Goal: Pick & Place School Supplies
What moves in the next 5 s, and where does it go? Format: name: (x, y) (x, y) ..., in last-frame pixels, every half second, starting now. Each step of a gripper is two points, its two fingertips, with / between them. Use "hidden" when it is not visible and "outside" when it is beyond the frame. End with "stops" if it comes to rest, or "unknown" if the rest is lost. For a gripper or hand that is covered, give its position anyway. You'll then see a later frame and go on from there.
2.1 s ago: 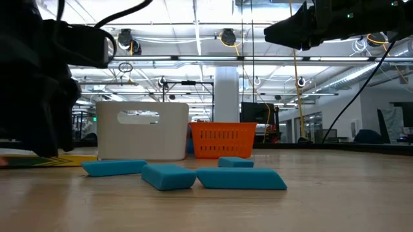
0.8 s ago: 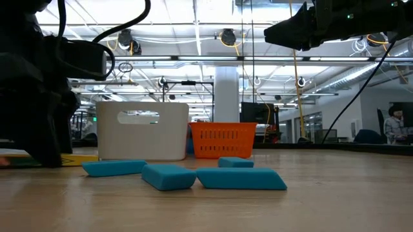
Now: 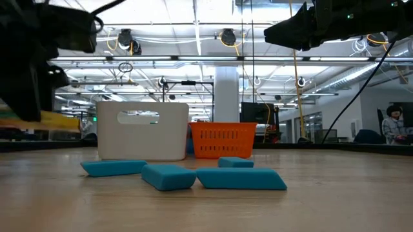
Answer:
yellow crayon box: (23, 120) (44, 75) (105, 73) (141, 79) (151, 90) (151, 104) (150, 114) hidden hidden hidden hidden
robot's left gripper: (52, 129)/(38, 123) (77, 89)/(68, 73) (132, 75)/(132, 62) (156, 85)/(159, 78) (159, 89)/(165, 86) (158, 108)/(167, 106) (154, 118)/(163, 116) (151, 135)/(161, 136) (152, 136)/(163, 136) (170, 118)/(183, 117) (182, 64)/(187, 52)

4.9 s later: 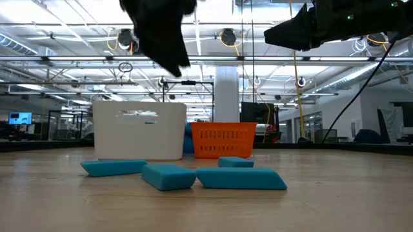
yellow crayon box: hidden hidden hidden hidden hidden (1, 179) (1, 179) (12, 177) (23, 176) (57, 129) (56, 159)
robot's left gripper: (183, 76)/(190, 68) (74, 54)/(37, 16) outside outside outside (40, 167)/outside (35, 179)/outside (26, 180)/outside (37, 177)/outside (79, 113)/(32, 109) (100, 63)/(60, 48)

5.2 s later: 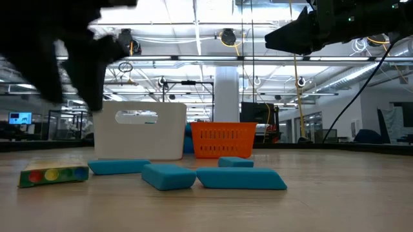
yellow crayon box: (55, 171) (55, 171) (55, 171) (63, 169) (66, 160) (74, 121) (129, 61) (149, 77) (146, 115) hidden hidden
teal eraser: (120, 167) (120, 167) (120, 167) (128, 165) (135, 165) stops
robot's left gripper: (98, 109)/(59, 103) (95, 148)/(11, 162) (85, 170)/(10, 186) (74, 174)/(24, 184) (68, 175)/(30, 183) (87, 127)/(56, 123) (140, 60)/(132, 48) (153, 81)/(154, 79) (139, 124)/(140, 124) (136, 129)/(136, 128) (137, 122)/(134, 120)

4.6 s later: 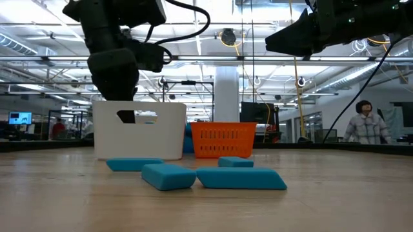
teal eraser: (136, 165) (136, 165) (136, 165) (136, 165) (136, 165) (136, 165) (136, 165) (138, 166) (148, 146) (175, 89) (203, 58)
robot's left gripper: (136, 129)/(136, 128) (139, 112)/(136, 108) (158, 73)/(144, 56) (145, 154)/(127, 163) (140, 149)/(121, 155) (138, 160)/(120, 170) (134, 161)/(116, 169) (134, 177)/(127, 182) (136, 160)/(132, 162) (167, 86)/(165, 87) (202, 54)/(202, 58)
robot's right gripper: (266, 41)/(266, 48) (266, 41)/(266, 48) (266, 42)/(267, 48) (266, 41)/(266, 48) (266, 42)/(266, 48) (266, 42)/(266, 48) (266, 42)/(267, 48) (266, 42)/(267, 49) (266, 42)/(267, 49) (266, 39)/(267, 50) (254, 53)/(256, 71)

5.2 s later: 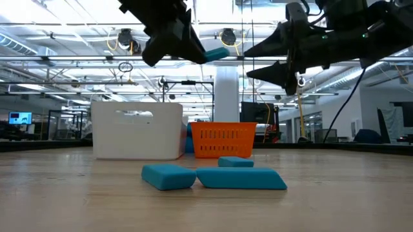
teal eraser: (213, 56) (216, 60) (219, 64) (223, 66) (225, 66) (225, 83) (221, 101) (219, 130) (220, 149) stops
robot's left gripper: (207, 55)/(207, 59) (216, 60)/(216, 65) (207, 67)/(207, 71) (218, 66)/(218, 70) (220, 66)/(220, 69) (215, 23)/(219, 25) (215, 11)/(216, 7) (215, 15)/(216, 11) (191, 15)/(179, 8) (178, 97)/(150, 101) (196, 116)/(124, 126)
robot's right gripper: (245, 56)/(247, 74) (232, 55)/(233, 77) (230, 51)/(231, 72) (230, 55)/(231, 76) (230, 62)/(231, 70) (232, 79)/(233, 81) (234, 103)/(235, 104) (223, 109)/(225, 113) (222, 83)/(224, 93) (227, 55)/(227, 68) (227, 56)/(227, 69)

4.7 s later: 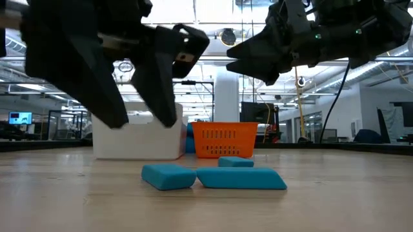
teal eraser: (168, 177) (168, 177) (168, 177) (175, 173) (190, 97) (204, 81) (217, 86) (217, 119) (219, 146) stops
teal eraser: (241, 179) (242, 179) (243, 179) (252, 177) stops
robot's left gripper: (174, 119)/(130, 124) (202, 123)/(134, 133) (189, 175)/(136, 185) (182, 176)/(165, 180) (199, 104)/(186, 105) (221, 65)/(219, 64) (221, 83)/(221, 84) (221, 116)/(222, 118) (222, 114)/(224, 118) (225, 87)/(224, 81) (234, 92)/(220, 92)

